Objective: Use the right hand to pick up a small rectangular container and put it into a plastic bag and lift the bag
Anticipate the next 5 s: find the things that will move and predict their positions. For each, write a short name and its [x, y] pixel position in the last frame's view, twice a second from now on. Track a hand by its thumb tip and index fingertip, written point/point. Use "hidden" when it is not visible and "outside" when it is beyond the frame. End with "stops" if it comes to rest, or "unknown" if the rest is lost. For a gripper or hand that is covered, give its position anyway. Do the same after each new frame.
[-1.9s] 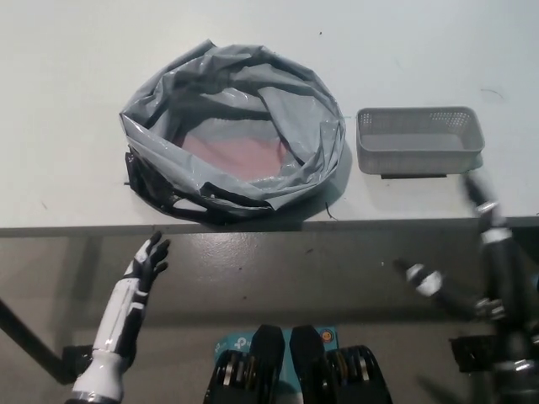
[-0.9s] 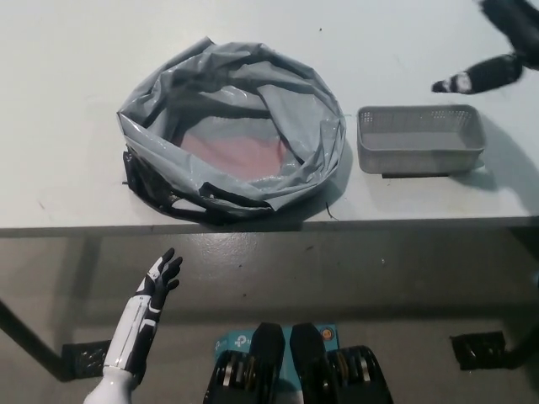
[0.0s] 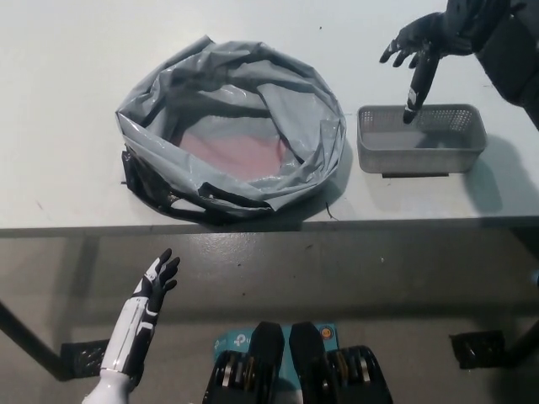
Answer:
small gray rectangular container: [420, 139] [420, 139] [420, 139] [422, 144] [421, 145] [402, 129] [396, 17] hidden [200, 26] [210, 99] [216, 121]
left hand: [157, 281]/[169, 249] [155, 282]/[168, 247] [155, 285]/[165, 244] [156, 287]/[165, 243] [157, 284]/[166, 239] [158, 284]/[167, 240] [157, 284]/[166, 240] [157, 284]/[165, 240] [159, 282]/[167, 236] [160, 276]/[169, 230] [163, 271]/[170, 224]
right hand: [407, 122]/[381, 61] [407, 132]/[380, 72] [416, 157]/[393, 98] [421, 176]/[401, 111] [420, 180]/[401, 114] [388, 154]/[396, 88] [376, 35]/[387, 0] outside [190, 62]/[199, 11] [204, 134]/[205, 58] [210, 151]/[214, 77]

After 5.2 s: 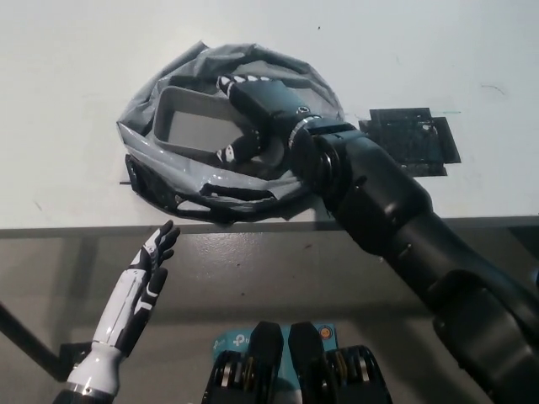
small gray rectangular container: [219, 130] [221, 130] [221, 130] [221, 130] [221, 130] [221, 130] [221, 130] [223, 130] [232, 128] [232, 88] [215, 34]
gray and black plastic bag: [231, 133] [231, 133] [231, 133] [231, 133] [231, 133] [231, 133] [231, 133] [232, 133] [239, 130] [242, 85] [200, 15]
left hand: [163, 269]/[171, 221] [163, 267]/[171, 221] [162, 269]/[169, 223] [163, 276]/[168, 231] [165, 277]/[168, 231] [170, 277]/[169, 230] [177, 277]/[169, 229] [175, 275]/[168, 227] [174, 272]/[168, 224] stops
right hand: [212, 158]/[218, 85] [216, 141]/[221, 61] [309, 7]/[354, 0] [295, 61]/[326, 4] [325, 114]/[348, 61] [317, 108]/[343, 69] [303, 95]/[327, 73] [305, 109]/[333, 92] [320, 107]/[342, 88] [308, 23]/[331, 17] outside

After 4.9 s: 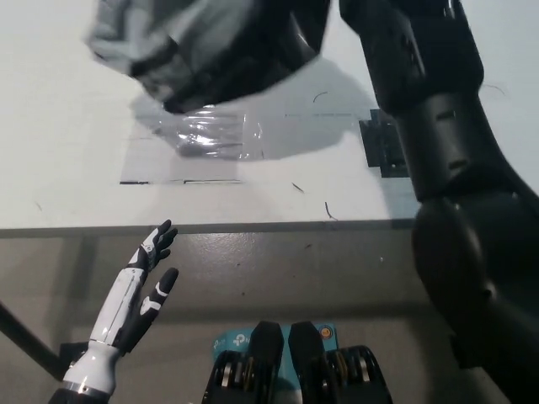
small gray rectangular container: [215, 34] hidden hidden [157, 145] stops
gray and black plastic bag: [215, 19] [139, 2] [126, 8] [160, 127] [154, 124] [157, 125] stops
left hand: [174, 268]/[169, 221] [179, 269]/[169, 221] [184, 264]/[172, 215] [186, 261]/[172, 211] [185, 257]/[172, 210] [185, 258]/[174, 210] [181, 257]/[178, 211] [173, 251]/[178, 210] [176, 243]/[180, 203] [179, 226]/[182, 185] [186, 262]/[185, 218]
right hand: outside outside outside [200, 80]/[226, 65] [201, 72]/[229, 50] outside outside [323, 76]/[381, 26] [366, 217]/[422, 137] [366, 255]/[417, 165] [373, 304]/[421, 213]

